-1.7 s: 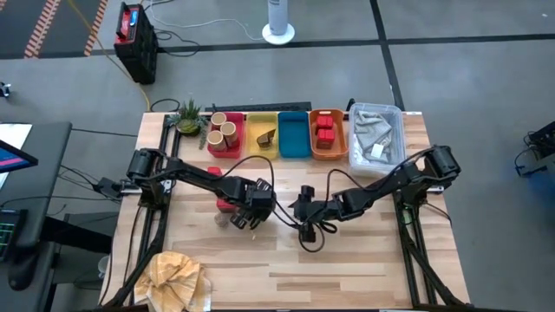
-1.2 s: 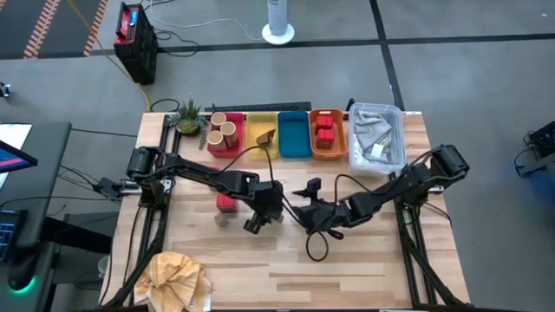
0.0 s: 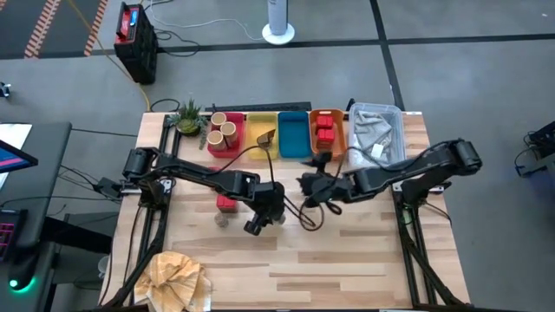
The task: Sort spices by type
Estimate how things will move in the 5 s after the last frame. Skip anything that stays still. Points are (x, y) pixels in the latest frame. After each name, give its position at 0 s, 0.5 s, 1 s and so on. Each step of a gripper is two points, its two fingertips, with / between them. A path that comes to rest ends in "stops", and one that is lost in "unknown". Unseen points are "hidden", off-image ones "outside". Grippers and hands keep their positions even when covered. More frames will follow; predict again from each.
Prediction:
small clear spice jar: (279, 218) (287, 209) (290, 203) (289, 198) (289, 201) (290, 205) (287, 194) (286, 169) (290, 132) hidden hidden
robot's left gripper: (278, 213)/(273, 222) (284, 216)/(278, 225) (296, 191)/(292, 199) (290, 199)/(285, 207) (289, 202)/(284, 210) (291, 203)/(286, 212) (289, 184)/(283, 199) (268, 163)/(267, 182) (264, 158)/(266, 177) (264, 149)/(269, 168) (260, 157)/(264, 176)
robot's right gripper: (297, 178)/(302, 161) (321, 191)/(324, 174) (310, 208)/(310, 192) (294, 208)/(289, 192) (288, 208)/(282, 193) (287, 208)/(283, 197) (289, 203)/(285, 191) (289, 173)/(289, 161) (290, 138)/(293, 127) (288, 134)/(290, 124) (294, 142)/(295, 130)

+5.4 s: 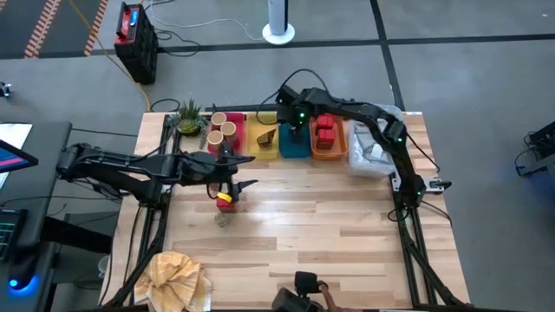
small clear spice jar: (221, 219) hidden (221, 219) hidden hidden hidden (208, 231) hidden (206, 238) hidden (272, 213)
red-lidded spice box: (226, 203) (226, 203) (226, 203) (226, 203) (226, 203) (226, 203) (226, 203) (226, 203) (226, 203) (227, 202) (243, 194)
robot's left gripper: (254, 161)/(258, 180) (233, 194)/(235, 212) (217, 222)/(219, 238) (207, 214)/(215, 226) (217, 213)/(224, 226) (221, 215)/(226, 225) (229, 219)/(231, 225) (214, 226)/(216, 233) (190, 229)/(192, 236) (219, 224)/(220, 231) (252, 211)/(252, 218)
robot's right gripper: (291, 134)/(293, 121) (282, 129)/(285, 114) (295, 142)/(299, 124) (292, 156)/(294, 138) (292, 155)/(295, 136) (293, 156)/(295, 138) (294, 158)/(296, 139) (295, 170)/(296, 151) (290, 171)/(291, 152) stops

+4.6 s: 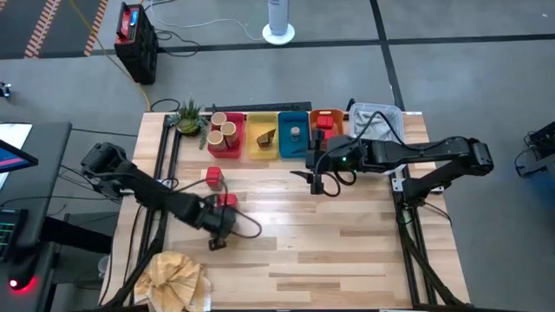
red-lidded spice box: (227, 202) (247, 192) (251, 190) stops
robot's left gripper: (226, 222)/(227, 229) (256, 209)/(257, 216) (257, 201)/(257, 208) (251, 170)/(252, 176) (244, 149)/(247, 155) (238, 150)/(241, 156) stops
robot's right gripper: (291, 172)/(291, 153) (292, 172)/(293, 153) (298, 185)/(297, 167) (284, 202)/(282, 185) (275, 218)/(271, 201) (273, 219)/(269, 203) (273, 221)/(269, 206) (284, 218)/(280, 203) (288, 216)/(284, 201) (286, 216)/(282, 201) (286, 211)/(283, 200)

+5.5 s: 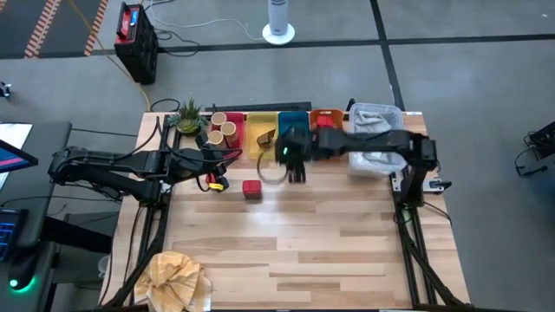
robot's left gripper: (235, 152)/(238, 157) (235, 152)/(238, 157) (235, 152)/(238, 157) (235, 152)/(238, 157) (235, 152)/(237, 158) (235, 152)/(237, 158) (234, 152)/(236, 158) (230, 153)/(233, 159) (241, 162)/(242, 168) (231, 152)/(234, 158) (226, 152)/(228, 158)
robot's right gripper: (286, 163)/(287, 151) (288, 138)/(291, 128) (290, 148)/(291, 138) (291, 149)/(292, 140) (291, 152)/(293, 140) (289, 148)/(291, 136) (281, 157)/(281, 144) (281, 180)/(280, 165) (270, 199)/(267, 183) (251, 198)/(248, 177) (249, 198)/(248, 178)

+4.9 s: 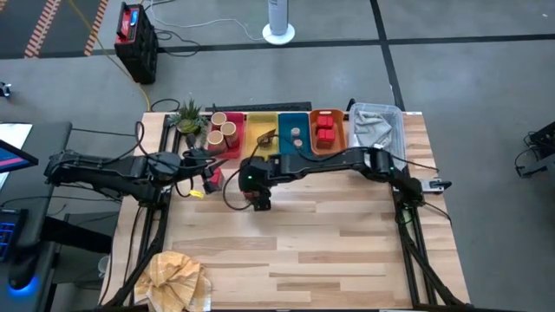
red-lidded spice box: (251, 190) (251, 190) (251, 190) (253, 189) (259, 186) hidden hidden (325, 144) stops
robot's left gripper: (226, 152)/(229, 158) (226, 153)/(228, 159) (225, 153)/(228, 159) (225, 153)/(228, 159) (225, 153)/(228, 159) (226, 152)/(228, 158) (226, 152)/(228, 158) (225, 154)/(227, 160) (225, 154)/(228, 160) (222, 157)/(227, 169) (208, 168)/(216, 178)
robot's right gripper: (250, 198)/(248, 178) (247, 197)/(246, 177) (248, 196)/(247, 176) (251, 194)/(250, 179) (272, 189)/(271, 176) (307, 157)/(308, 144) (325, 150)/(327, 137) (325, 153)/(326, 140) (325, 154)/(327, 140) (317, 144)/(321, 127) (305, 142)/(312, 123)

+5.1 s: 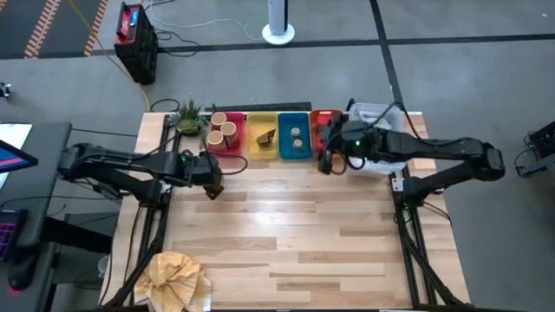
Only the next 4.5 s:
red-lidded spice box: hidden (214, 179) (214, 180) (228, 179) (244, 180) (266, 187) (275, 187) stops
robot's left gripper: (208, 168)/(216, 178) (198, 167)/(208, 177) (194, 168)/(202, 178) (215, 170)/(223, 179) (238, 176)/(242, 188) (262, 184)/(266, 196) (268, 175)/(271, 188) (272, 158)/(276, 172) (258, 139)/(264, 153) (248, 144)/(252, 159)
robot's right gripper: (304, 148)/(311, 129) (303, 160)/(309, 140) (303, 159)/(309, 139) (304, 159)/(309, 140) (303, 161)/(308, 142) (302, 162)/(307, 143) (304, 162)/(310, 143) (299, 165)/(307, 148) (277, 185)/(282, 168) (270, 187)/(276, 168)

